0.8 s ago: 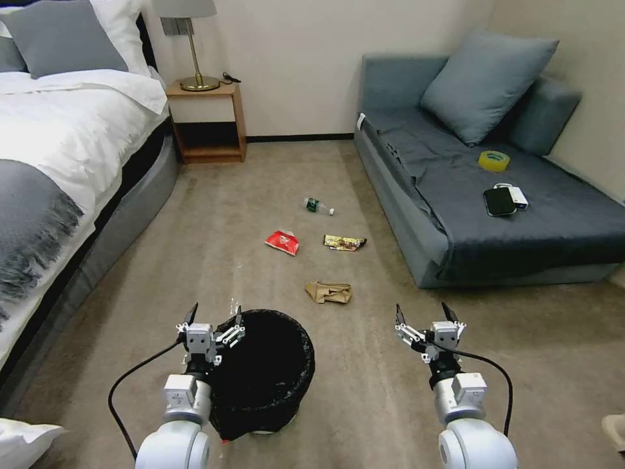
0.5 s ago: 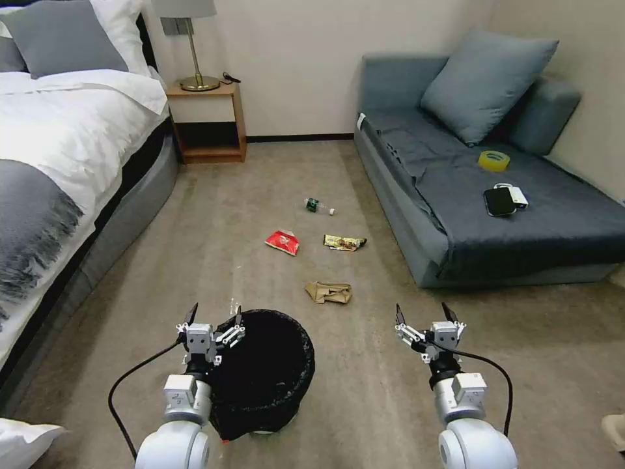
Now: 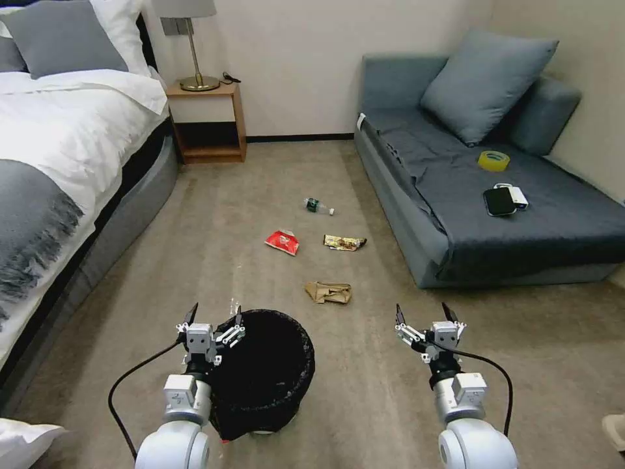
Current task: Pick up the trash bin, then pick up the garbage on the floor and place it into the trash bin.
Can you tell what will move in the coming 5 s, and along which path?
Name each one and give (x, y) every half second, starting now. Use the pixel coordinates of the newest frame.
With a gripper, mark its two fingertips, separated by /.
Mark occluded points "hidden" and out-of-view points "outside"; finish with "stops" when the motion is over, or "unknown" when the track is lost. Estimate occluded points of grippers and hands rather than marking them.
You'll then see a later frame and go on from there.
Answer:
black trash bin: (259, 372) (259, 372) (259, 372) (259, 372) (259, 372) (259, 372) (259, 368) (259, 364) (254, 356) (246, 344) (240, 339)
robot's left gripper: (196, 310)/(241, 311) (197, 310)/(241, 311) (188, 329)/(234, 325) (172, 321)/(220, 313) (179, 370)/(223, 359) (196, 373)/(232, 363) (215, 361)/(223, 359) (217, 351)/(218, 350) (213, 341)/(215, 341) (201, 330)/(203, 330) (186, 323)/(188, 323)
robot's right gripper: (444, 307)/(399, 308) (444, 307)/(399, 308) (497, 328)/(448, 323) (501, 329)/(452, 324) (500, 329)/(451, 324) (500, 329)/(451, 324) (500, 329)/(451, 324) (500, 329)/(451, 324) (496, 320)/(447, 317) (453, 303)/(411, 308) (423, 310)/(384, 322)

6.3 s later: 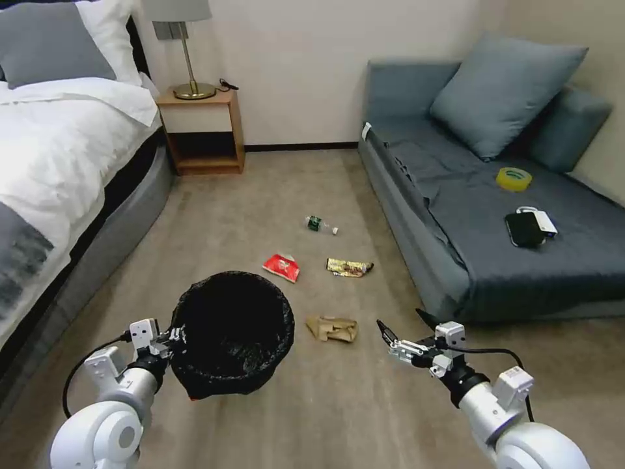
black trash bin: (231, 334) (228, 333) (226, 332) (227, 333) (220, 333) (214, 333) (209, 335) (205, 337) (204, 337) (209, 340) (218, 343)
crumpled brown paper: (332, 328) (333, 341) (333, 354) (336, 399) (336, 397) (336, 396) (336, 396) (336, 396) (336, 393) (333, 368) (326, 314)
gold snack wrapper: (349, 268) (351, 277) (351, 284) (354, 314) stops
red snack packet: (281, 267) (281, 277) (280, 284) (276, 315) stops
robot's left gripper: (184, 322)/(185, 321) (178, 321)/(180, 321) (176, 320)/(178, 320) (176, 323)/(178, 322) (176, 324)/(177, 324) (165, 324)/(166, 324) (158, 328)/(160, 328) (157, 328)/(159, 328) (155, 329)/(157, 328) (157, 331)/(158, 330) (163, 336)/(165, 335)
robot's right gripper: (419, 313)/(380, 324) (412, 313)/(375, 325) (411, 312)/(373, 324) (401, 316)/(365, 331) (377, 346)/(347, 363) (365, 370)/(343, 394) (360, 378)/(345, 405) (363, 381)/(351, 410) (360, 388)/(354, 403) (356, 385)/(355, 385) (357, 324)/(357, 324)

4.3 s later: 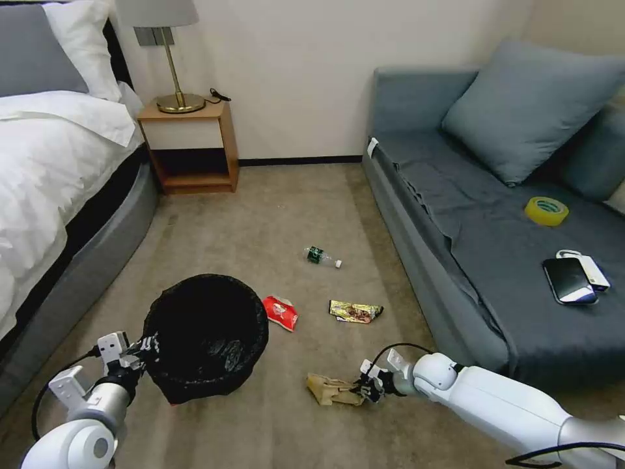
black trash bin: (205, 338) (214, 342) (224, 345) (240, 347) (253, 348) (252, 348) (245, 347) (243, 347) (247, 343) (241, 339) (240, 336)
crumpled brown paper: (336, 390) (329, 336) (321, 282) (276, 293) (249, 323) (251, 341) (254, 361) (255, 371) (259, 367) (254, 363) (253, 360)
robot's left gripper: (157, 329)/(159, 328) (157, 333)/(159, 332) (174, 337)/(175, 337) (200, 336)/(201, 336) (207, 336)/(209, 336) (214, 335)/(215, 335) (203, 331)/(205, 331) (197, 332)/(199, 331) (204, 332)/(205, 332) (195, 327)/(197, 327) (191, 326)/(193, 325)
robot's right gripper: (357, 387)/(355, 391) (356, 362)/(356, 362) (352, 283)/(352, 283) (289, 312)/(289, 313) (270, 338)/(269, 339) (283, 335)/(275, 348) (284, 322)/(264, 354) (330, 277)/(299, 303) (426, 277)/(382, 295) (451, 311)/(401, 318) (444, 315)/(394, 322)

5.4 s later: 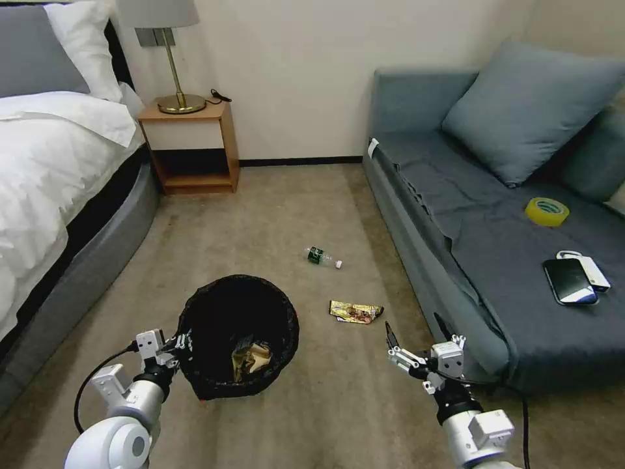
black trash bin: (237, 336) (234, 336) (231, 334) (228, 332) (228, 331) (229, 337) (226, 335) (225, 334) (221, 336) stops
crumpled brown paper: (251, 360) (248, 359) (245, 356) (243, 353) (242, 353) (244, 358) (241, 357) (239, 356) (237, 356) stops
gold snack wrapper: (354, 312) (354, 312) (360, 349) (366, 385) stops
red snack packet: hidden (277, 313) (275, 351) (272, 389) stops
robot's left gripper: (190, 326)/(192, 325) (187, 326)/(188, 325) (183, 325)/(184, 324) (181, 325)/(183, 324) (179, 321)/(180, 320) (184, 328)/(186, 327) (179, 326)/(181, 325) (178, 325)/(180, 324) (174, 327)/(176, 327) stops
robot's right gripper: (437, 318)/(388, 326) (432, 315)/(385, 325) (430, 315)/(383, 325) (425, 313)/(378, 324) (413, 321)/(377, 340) (392, 333)/(370, 356) (375, 361)/(362, 385) (375, 367)/(365, 391) (371, 377)/(363, 402) (378, 371)/(369, 394) (383, 375)/(376, 398)

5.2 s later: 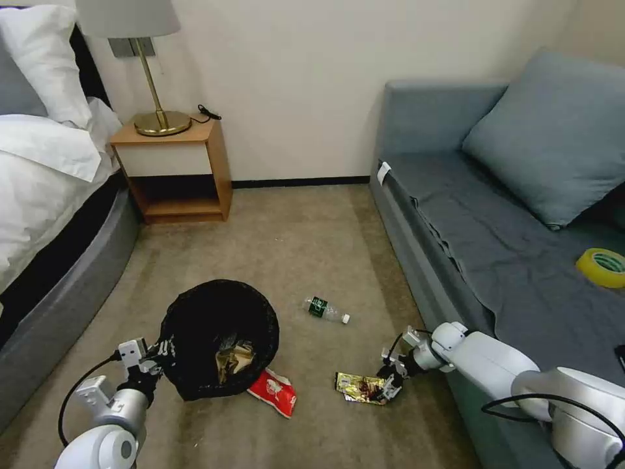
gold snack wrapper: (367, 389) (367, 389) (366, 389) (366, 389) (366, 389) (366, 389) (365, 394) (359, 375) (346, 321) (312, 257) (271, 255)
robot's right gripper: (381, 377)/(374, 399) (380, 371)/(373, 393) (377, 375)/(370, 398) (373, 374)/(367, 397) (370, 374)/(364, 397) (366, 381)/(361, 399) (364, 389)/(362, 395) (364, 389)/(364, 390) (357, 341)/(357, 341) (319, 245)/(319, 245) (264, 238)/(264, 238)

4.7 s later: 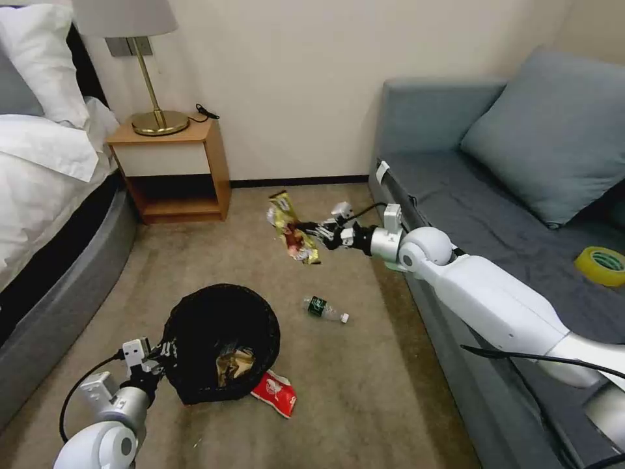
black trash bin: (221, 343) (225, 344) (228, 344) (228, 343) (216, 342) (197, 342) (186, 345) (173, 346) (161, 345) (148, 345) (152, 344)
crumpled brown paper: (235, 364) (240, 365) (244, 365) (244, 364) (232, 362) (216, 361) (205, 363) (194, 363) (182, 362) (170, 361) (174, 360)
gold snack wrapper: (293, 229) (256, 273) (228, 312) (231, 337) (218, 358) (199, 365) (189, 368) (177, 367) (166, 366) (155, 365) (158, 363)
red snack packet: (272, 393) (275, 394) (278, 395) (276, 394) (273, 394) (273, 394) (273, 394) (273, 392) (273, 390) (273, 388) (276, 370)
robot's left gripper: (175, 334)/(177, 333) (181, 334)/(183, 333) (183, 334)/(185, 333) (185, 333)/(187, 333) (169, 333)/(171, 332) (144, 336)/(145, 335) (138, 339)/(140, 339) (115, 346)/(117, 345) (100, 345)/(102, 344) (95, 341)/(97, 341) (102, 341)/(103, 340)
robot's right gripper: (304, 230)/(304, 230) (246, 265)/(246, 266) (234, 312)/(234, 312) (243, 315)/(239, 326) (254, 280)/(239, 311) (286, 258)/(263, 288) (302, 314)/(283, 342) (276, 366)/(257, 394) (290, 363)/(272, 389) (289, 370)/(275, 391) (284, 370)/(280, 376)

